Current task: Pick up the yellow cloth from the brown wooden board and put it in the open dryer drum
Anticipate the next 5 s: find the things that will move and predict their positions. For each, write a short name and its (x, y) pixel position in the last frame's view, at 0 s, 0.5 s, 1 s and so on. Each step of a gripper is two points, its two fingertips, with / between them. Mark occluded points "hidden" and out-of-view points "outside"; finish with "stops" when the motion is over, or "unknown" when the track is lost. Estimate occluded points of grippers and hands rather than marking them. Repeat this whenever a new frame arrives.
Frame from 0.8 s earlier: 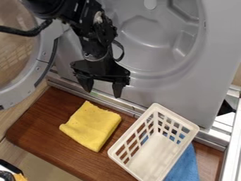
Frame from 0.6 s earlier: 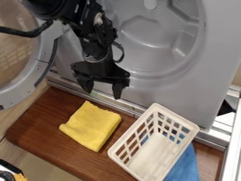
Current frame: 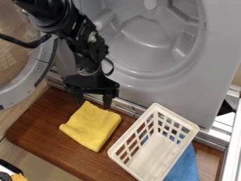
yellow cloth: (92, 125) (91, 125) (91, 125) (90, 125) (93, 118) (102, 98) (112, 79) (121, 63) (129, 63) (137, 62) (138, 62)
black robot gripper: (79, 105)/(107, 109) (78, 120)/(104, 122) (83, 124)/(101, 126) (87, 128)/(98, 130) (93, 122)/(100, 124) (101, 101)/(109, 103) (110, 80)/(118, 82) (118, 64)/(127, 65) (126, 65)/(137, 66) (135, 66)/(146, 66) (130, 65)/(151, 66)

